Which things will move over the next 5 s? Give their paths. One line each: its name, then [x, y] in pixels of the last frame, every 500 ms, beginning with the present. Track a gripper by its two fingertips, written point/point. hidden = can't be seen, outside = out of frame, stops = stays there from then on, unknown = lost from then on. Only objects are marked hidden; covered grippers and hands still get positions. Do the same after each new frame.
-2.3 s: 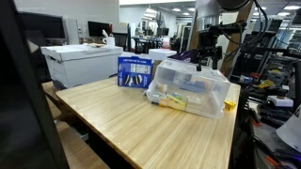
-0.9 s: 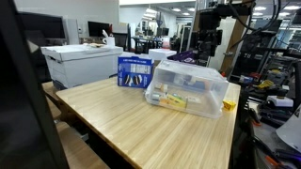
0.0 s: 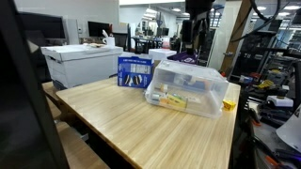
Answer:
clear plastic bin: [188, 88] [188, 88] [188, 88] [188, 88] [188, 88] [188, 88] [188, 88] [188, 88] [191, 88] [194, 88] [195, 88]
gripper: [201, 45]/[190, 54] [188, 48]/[180, 62] [172, 54]/[164, 69] [160, 57]/[155, 73] [152, 61]/[150, 75] [144, 63]/[142, 77] [144, 69]/[145, 82] [152, 77]/[153, 89] [157, 81]/[159, 92] [159, 81]/[164, 92] [158, 83]/[167, 93]

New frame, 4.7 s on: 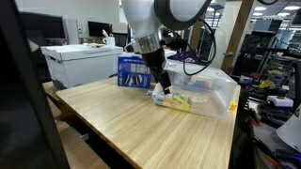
gripper: [159, 82]/[167, 93] [157, 84]/[167, 94] [155, 85]/[167, 96] [153, 86]/[165, 96] [151, 89]/[162, 100] [150, 93]/[161, 104] [154, 94]/[169, 101] [153, 93]/[168, 98] [151, 93]/[167, 98] [148, 93]/[165, 98] [148, 95]/[165, 99]

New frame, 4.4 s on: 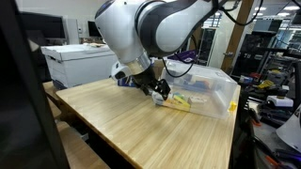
small yellow block: [232, 106] [232, 106] [232, 106] [232, 106] [232, 106] [233, 107] [234, 107] [235, 107] [235, 107] [235, 107] [239, 108]
gripper: [148, 93]/[165, 98] [148, 95]/[164, 99] [148, 96]/[165, 99] [148, 96]/[165, 98] [149, 96]/[167, 96] [151, 95]/[170, 93] [154, 97]/[172, 93] [154, 97]/[172, 92] [155, 96]/[171, 91] [158, 94]/[169, 91] [162, 94]/[166, 92]

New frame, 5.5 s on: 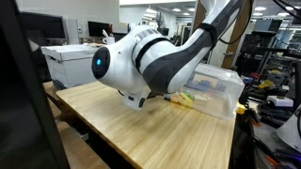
clear plastic bin: [203, 88] [207, 92] [209, 101] [208, 103] [206, 98] [205, 94] [202, 93] [195, 94] [185, 95] [173, 96] [166, 96]
yellow and green box: [186, 100] [186, 100] [184, 98] [182, 97] [179, 97] [176, 97] [172, 97] [168, 97] [163, 97] [157, 97] [154, 97]
small beige box: [201, 100] [200, 100] [198, 99] [196, 98] [194, 98] [190, 98] [185, 98] [180, 98] [174, 97] [167, 97] [165, 98]
gripper: [163, 93]/[165, 92] [161, 89]/[163, 89] [160, 81]/[160, 81] [159, 74]/[159, 74] [159, 68]/[159, 67] [160, 59]/[161, 59] [162, 54]/[163, 54] [164, 50]/[165, 50] [166, 48]/[167, 48] [168, 48]/[168, 48] [170, 50]/[170, 50]

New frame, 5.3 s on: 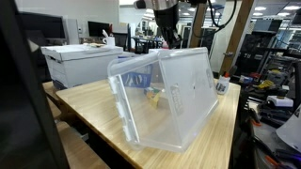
clear plastic bin: [164, 96] [166, 97] [167, 98] [170, 100] [180, 103] stops
yellow and green box: [153, 97] [153, 97] [152, 97] [150, 97] [145, 97] stops
gripper: [172, 52]/[173, 52] [176, 52]/[176, 52] [179, 49]/[179, 49] [182, 47]/[182, 47] [185, 45]/[185, 45] [185, 43]/[186, 44] [184, 35]/[190, 41] [179, 28]/[195, 35] [174, 30]/[198, 34] [173, 40]/[199, 38] [169, 47]/[196, 43]

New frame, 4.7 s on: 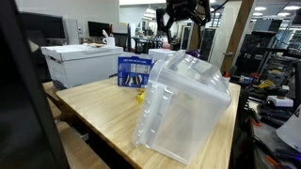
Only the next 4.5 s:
clear plastic bin: [181, 104] [181, 104] [181, 104] [181, 104] [181, 104] [181, 104] [185, 105] [184, 103] [176, 98] [173, 95]
gripper: [172, 42]/[198, 39] [168, 50]/[195, 45] [174, 55]/[200, 47] [175, 59]/[201, 49] [177, 63]/[203, 51] [180, 65]/[202, 55] [186, 65]/[198, 60] [192, 63]/[196, 61] [193, 59]/[196, 58] [194, 60]/[197, 58]

